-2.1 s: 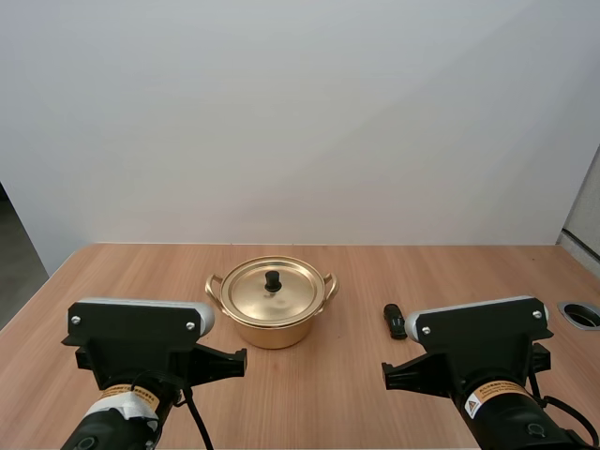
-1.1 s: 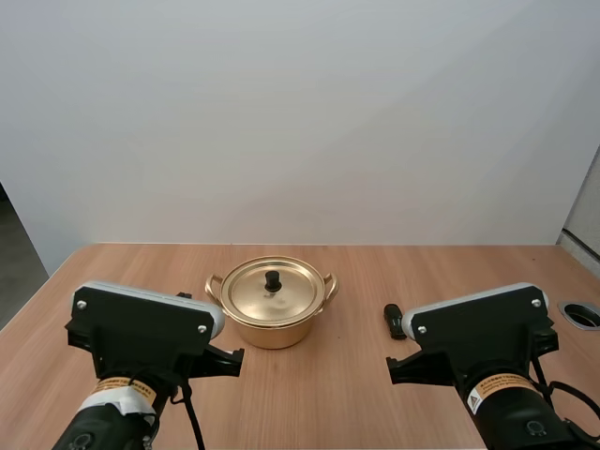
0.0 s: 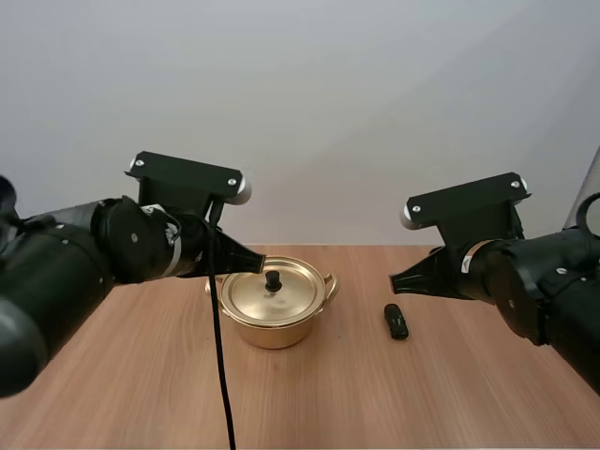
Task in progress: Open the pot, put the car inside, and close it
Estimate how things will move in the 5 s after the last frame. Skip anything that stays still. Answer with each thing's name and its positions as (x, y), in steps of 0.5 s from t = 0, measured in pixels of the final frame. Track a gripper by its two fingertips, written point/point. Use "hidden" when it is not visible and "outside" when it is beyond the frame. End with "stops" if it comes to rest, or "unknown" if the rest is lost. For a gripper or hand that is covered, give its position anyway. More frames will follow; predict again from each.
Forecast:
gold pot lid with black knob: (273, 291) (273, 291) (273, 291) (273, 291) (273, 291) (273, 291) (274, 258) (275, 204) (267, 110) (260, 28) (250, 0)
small black toy car: (396, 322) (396, 322) (396, 322) (396, 322) (396, 322) (396, 322) (396, 322) (396, 322) (394, 301) (379, 277) (310, 244)
robot's left gripper: (217, 246)/(221, 247) (256, 247)/(284, 256) (260, 244)/(284, 253) (269, 258)/(292, 270) (267, 274)/(289, 287) (270, 275)/(281, 282) (270, 243)/(282, 250) (269, 190)/(282, 198) (265, 109)/(280, 118) outside/(266, 1) outside
robot's right gripper: (436, 264)/(453, 261) (409, 266)/(446, 253) (396, 267)/(432, 256) (391, 283)/(426, 271) (391, 284)/(425, 272) (390, 287)/(425, 276) (387, 318)/(420, 307) (383, 318)/(409, 311) (384, 331)/(402, 326) (385, 271)/(403, 265) (304, 248)/(321, 240)

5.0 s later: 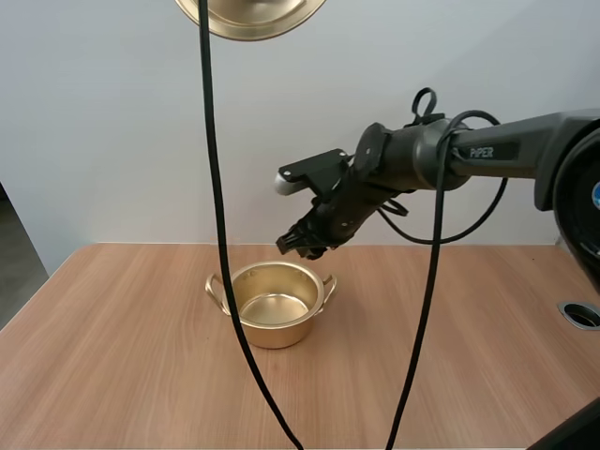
gold pot lid with black knob: (250, 0) (253, 0) (255, 0) (270, 69) (273, 186) (271, 257) (272, 276) (274, 291) stops
small black toy car: (310, 244) (283, 276) (256, 308) (256, 308) (256, 308) (256, 308) hidden hidden hidden hidden hidden
robot's left gripper: outside outside outside (262, 47)/(282, 55) (266, 188)/(281, 195) (265, 248)/(278, 254) (266, 269)/(279, 275) (262, 261)/(284, 271) (271, 164)/(271, 164) (249, 112)/(249, 112) (192, 142)/(192, 142)
robot's right gripper: (304, 248)/(321, 240) (269, 300)/(284, 290) (293, 270)/(307, 263) (403, 200)/(403, 200) (417, 174)/(417, 174) (413, 166)/(413, 166) (413, 166)/(413, 166) (413, 166)/(413, 166) (398, 152)/(398, 152) (384, 122)/(384, 122) (388, 170)/(388, 170)

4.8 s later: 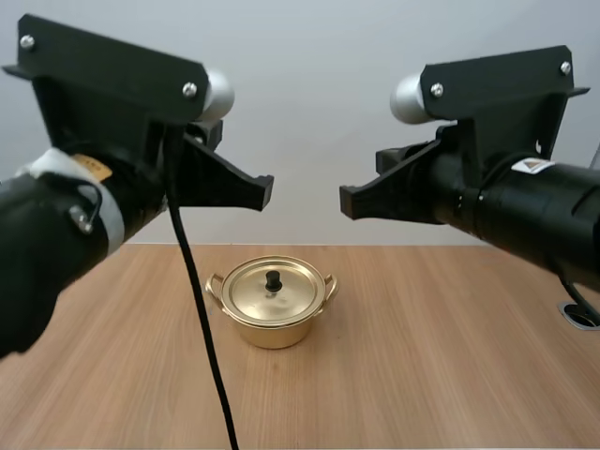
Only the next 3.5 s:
robot's left gripper: (217, 127)/(217, 127) (192, 216)/(192, 216) (210, 284)/(210, 284) (213, 294)/(213, 294) (211, 324)/(211, 324) (215, 323)/(215, 323) (213, 316)/(213, 316) (213, 317)/(213, 317)
robot's right gripper: (385, 159)/(385, 159) (402, 183)/(402, 183) (428, 239)/(428, 239) (432, 270)/(432, 270) (428, 285)/(428, 285) (428, 298)/(428, 298) (438, 331)/(438, 331) (438, 331)/(438, 331)

